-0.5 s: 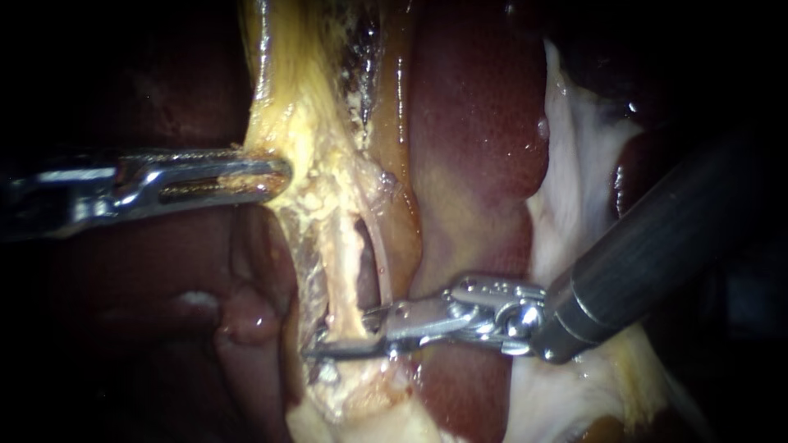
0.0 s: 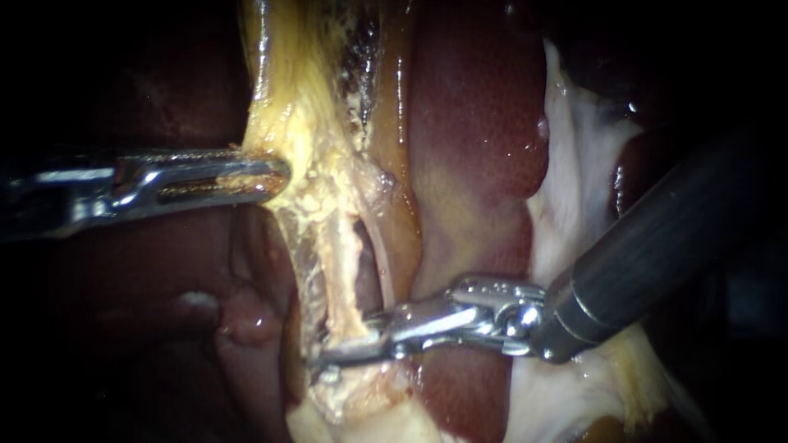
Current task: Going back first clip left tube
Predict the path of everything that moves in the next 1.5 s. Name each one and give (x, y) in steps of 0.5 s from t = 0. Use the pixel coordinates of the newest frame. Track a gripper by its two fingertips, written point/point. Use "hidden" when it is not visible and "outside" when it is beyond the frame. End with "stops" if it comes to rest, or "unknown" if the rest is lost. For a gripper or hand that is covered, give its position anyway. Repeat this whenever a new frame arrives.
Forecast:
right gripper: (314, 342)/(307, 363) (337, 309)/(332, 368) (394, 252)/(406, 326) (440, 212)/(451, 295)

